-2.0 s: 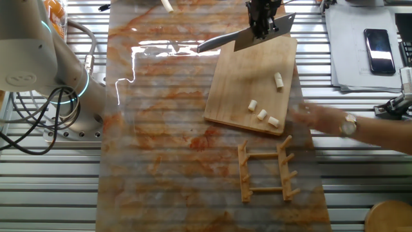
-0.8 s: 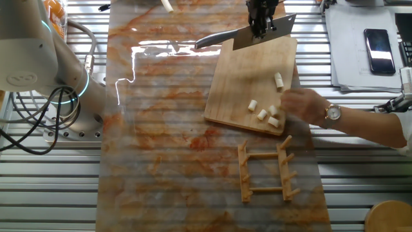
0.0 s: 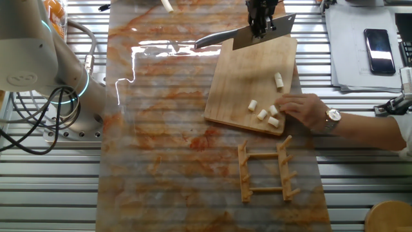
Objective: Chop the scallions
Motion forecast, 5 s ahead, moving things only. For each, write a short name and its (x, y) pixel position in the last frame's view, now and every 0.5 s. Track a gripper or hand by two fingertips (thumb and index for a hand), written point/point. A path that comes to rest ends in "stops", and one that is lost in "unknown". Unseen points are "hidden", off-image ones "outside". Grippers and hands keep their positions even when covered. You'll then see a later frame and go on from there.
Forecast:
steel cleaver: (253, 33) (252, 32) (251, 32) (251, 32) (251, 32) (251, 32) (251, 32) (250, 32) (249, 33) (247, 39) (250, 48)
long white scallion segment: (279, 80) (279, 80) (279, 80) (279, 80) (279, 80) (279, 80) (276, 78) (270, 72) (267, 69) stops
human hand: (282, 106)/(276, 101) (282, 108)/(277, 103) (282, 109)/(277, 105) (281, 110)/(275, 105) (282, 108)/(273, 101) (283, 96)/(275, 93) (283, 81)/(273, 83) (283, 80)/(272, 79) (286, 85)/(275, 82) (321, 112)/(311, 108) (358, 126)/(346, 121)
gripper: (254, 41)/(254, 41) (253, 40)/(253, 41) (253, 41)/(253, 41) (253, 40)/(253, 41) (253, 41)/(253, 41) (253, 40)/(253, 41) (252, 40)/(252, 40) (251, 41)/(251, 42) (251, 42)/(251, 42) (248, 45)/(249, 46) (252, 57)/(252, 57)

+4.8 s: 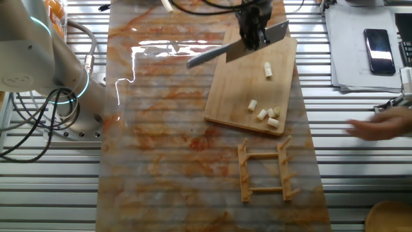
steel cleaver: (245, 44) (259, 55) (268, 61) (267, 61) (268, 60) (268, 58) (270, 54) (271, 52) (270, 53) (269, 56) (269, 57)
gripper: (248, 53)/(248, 54) (262, 59)/(262, 59) (273, 67)/(273, 68) (271, 68)/(271, 68) (270, 68)/(270, 68) (272, 65)/(273, 65) (273, 63)/(273, 63) (275, 59)/(275, 59) (273, 61)/(273, 61) (271, 63)/(271, 63) (272, 66)/(272, 67)

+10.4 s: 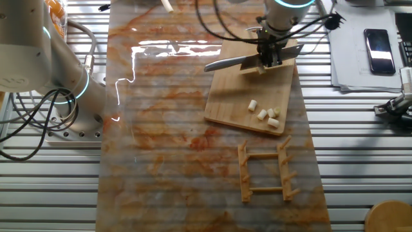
steel cleaver: (260, 59) (262, 58) (274, 57) (274, 58) (264, 60) (260, 60) (270, 57) (270, 58) (262, 59) stops
gripper: (262, 64)/(262, 65) (263, 64)/(263, 64) (273, 63)/(274, 63) (281, 62)/(281, 63) (258, 67)/(258, 67) (260, 66)/(260, 66) (272, 63)/(272, 64) (274, 62)/(274, 63) (264, 64)/(264, 65) stops

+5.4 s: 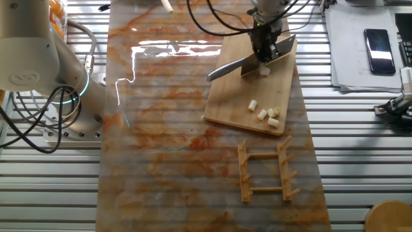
steel cleaver: (258, 58) (258, 56) (260, 49) (264, 41) (267, 34) (265, 39) (262, 46) (264, 43) (266, 41) (268, 42) (268, 47)
gripper: (261, 64)/(262, 64) (260, 59)/(260, 59) (262, 55)/(262, 55) (268, 46)/(268, 46) (270, 41)/(270, 41) (267, 46)/(267, 46) (260, 57)/(260, 57) (265, 52)/(265, 52) stops

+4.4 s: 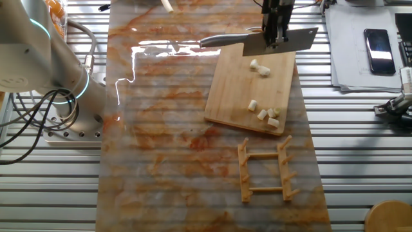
steel cleaver: (268, 41) (267, 43) (272, 66) (278, 91) (279, 111) (271, 121) (272, 122) (278, 118) (277, 113) (279, 105) (279, 100)
short white scallion piece: (274, 122) (274, 122) (274, 122) (274, 122) (274, 122) hidden hidden hidden hidden hidden (270, 108)
short white scallion piece: (271, 113) (271, 113) (271, 113) (271, 113) (271, 113) (271, 113) hidden (271, 112) (270, 109) (268, 104) hidden
gripper: (268, 50)/(268, 51) (268, 51)/(268, 51) (275, 75)/(275, 75) (280, 100)/(280, 100) (282, 119)/(282, 119) (272, 128)/(272, 128) (277, 127)/(277, 127) (281, 124)/(281, 124) (280, 119)/(281, 120) (281, 109)/(281, 109) (281, 104)/(281, 105)

